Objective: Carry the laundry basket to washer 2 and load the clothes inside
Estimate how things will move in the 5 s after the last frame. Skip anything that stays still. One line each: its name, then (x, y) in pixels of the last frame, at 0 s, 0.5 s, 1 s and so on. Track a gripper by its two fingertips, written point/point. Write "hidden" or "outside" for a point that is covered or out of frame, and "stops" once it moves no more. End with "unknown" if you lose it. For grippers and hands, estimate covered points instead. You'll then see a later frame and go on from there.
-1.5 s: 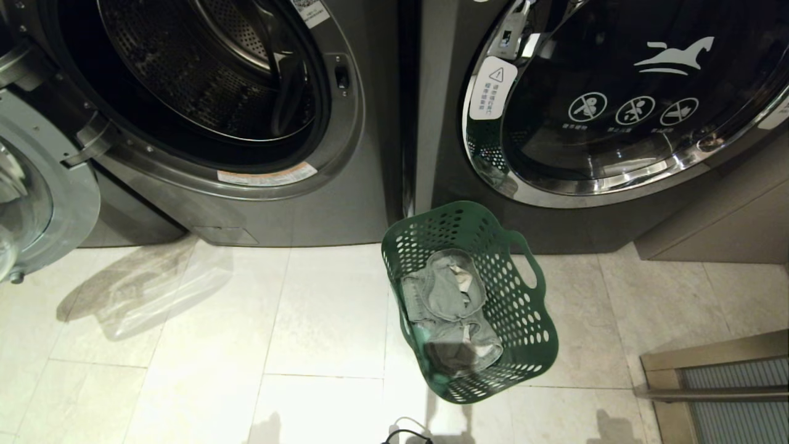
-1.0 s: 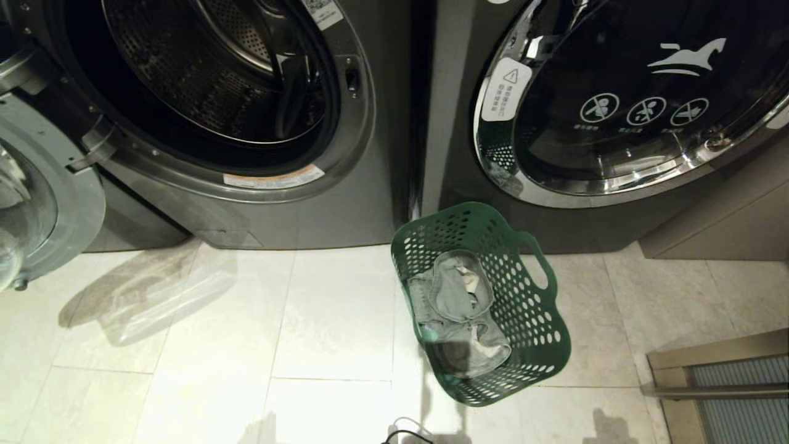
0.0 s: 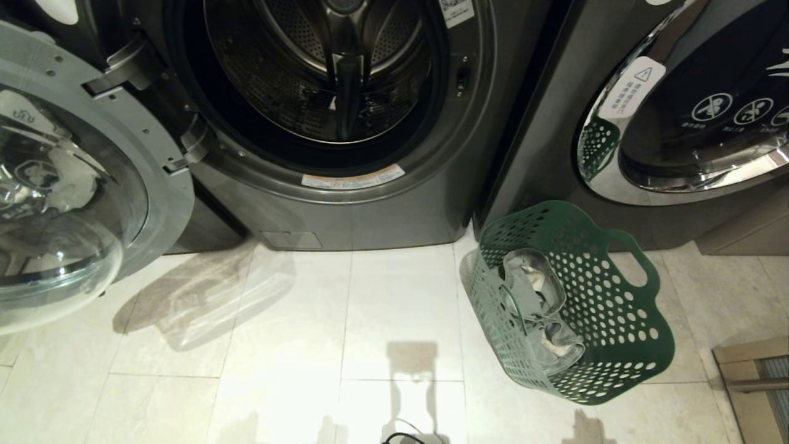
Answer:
gray denim shorts: (533, 312) (545, 313) (558, 314) (568, 314) (568, 314) (568, 314) (568, 314) (572, 326) (577, 343) (582, 359) (582, 360)
green perforated laundry basket: (570, 302) (583, 304) (597, 305) (608, 306) (608, 306) (608, 306) (608, 306) (613, 321) (619, 341) (626, 361) (626, 363)

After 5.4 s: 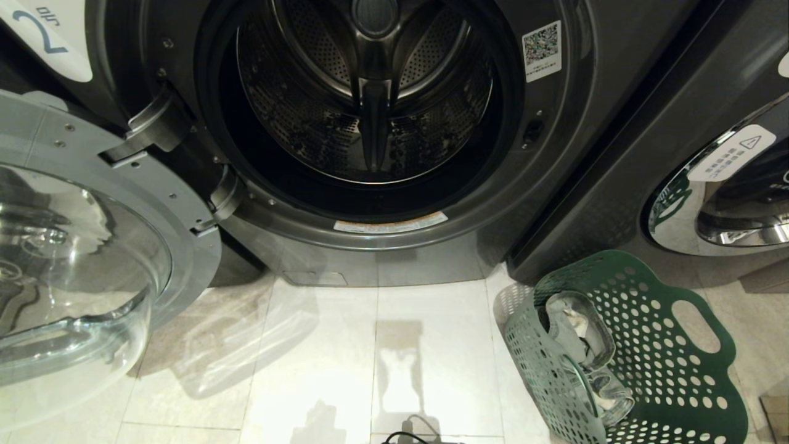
gray denim shorts: (582, 360) (582, 360) (603, 375) (627, 390) (650, 406) stops
green perforated laundry basket: (626, 363) (626, 363) (647, 376) (670, 390) (693, 405) stops

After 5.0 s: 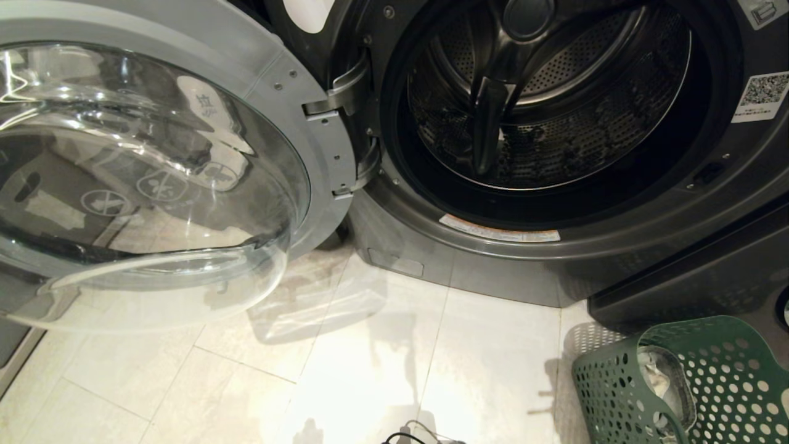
robot's right gripper: outside outside outside outside outside outside outside (644, 436)/outside (631, 420)/(673, 438) (617, 396)/(656, 412) (621, 381)/(661, 398)

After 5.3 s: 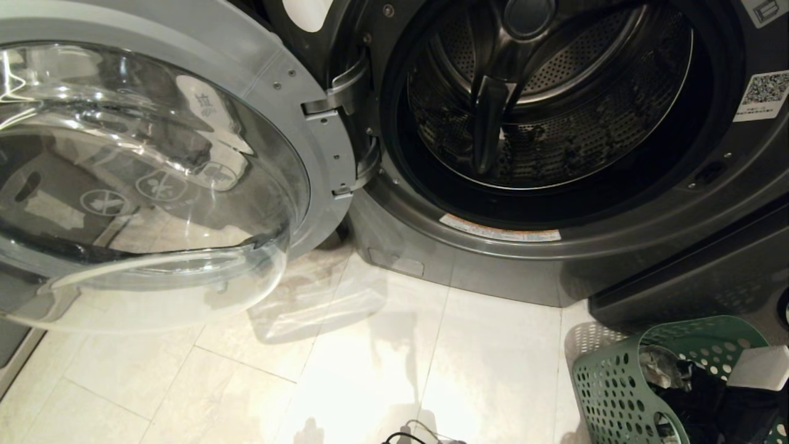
gray denim shorts: (652, 407) (652, 407) (652, 407) (652, 407) (654, 407) (665, 408) (677, 409) (683, 409) (690, 409) (699, 398) (690, 364)
robot's right gripper: (621, 377)/(661, 395) (620, 373)/(660, 391) (620, 375)/(660, 395) (625, 378)/(653, 391) (643, 391)/(646, 393) (680, 414)/(682, 416) (714, 409)/(718, 411) (781, 422)/(785, 425) outside (733, 389)/(736, 388) (734, 284)/(738, 282)

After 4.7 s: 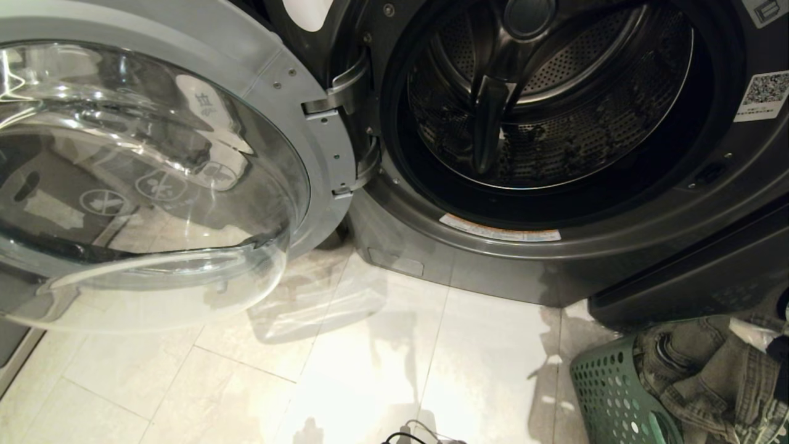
gray denim shorts: (705, 386) (677, 344) (625, 298) (559, 249) (514, 217) (510, 212) (507, 212) (504, 207) (500, 191) (504, 178) (507, 167)
robot's right gripper: (737, 321)/(741, 320) (719, 251)/(723, 248) (663, 190)/(668, 188) (601, 145)/(606, 143) (569, 115)/(574, 112) (545, 83)/(550, 81) (535, 72)/(539, 70) (533, 62)/(538, 62) (566, 32)/(571, 32) (579, 9)/(584, 9) outside

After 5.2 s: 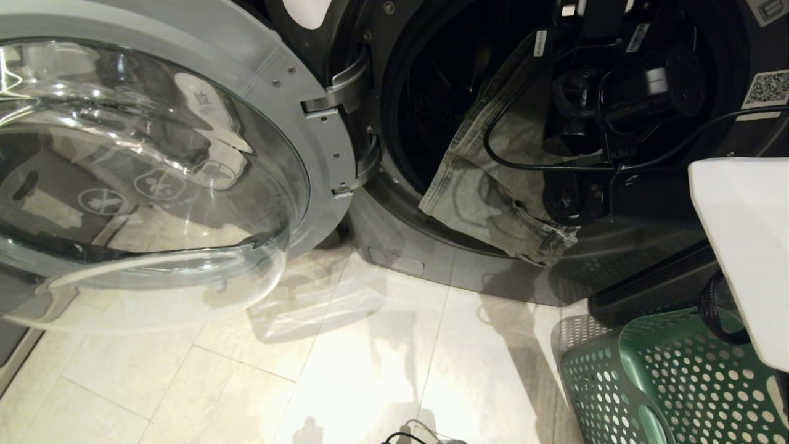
gray denim shorts: (508, 163) (505, 169) (498, 187) (497, 196) (497, 200) (497, 201) (499, 200) (501, 197) (500, 191) stops
robot's right gripper: outside outside (539, 63)/(544, 63) (518, 127)/(522, 127) (520, 158)/(523, 158) (527, 144)/(531, 144) (522, 142)/(526, 142) (519, 120)/(524, 120) (509, 122)/(547, 126) (511, 152)/(569, 155) (533, 224)/(607, 224)

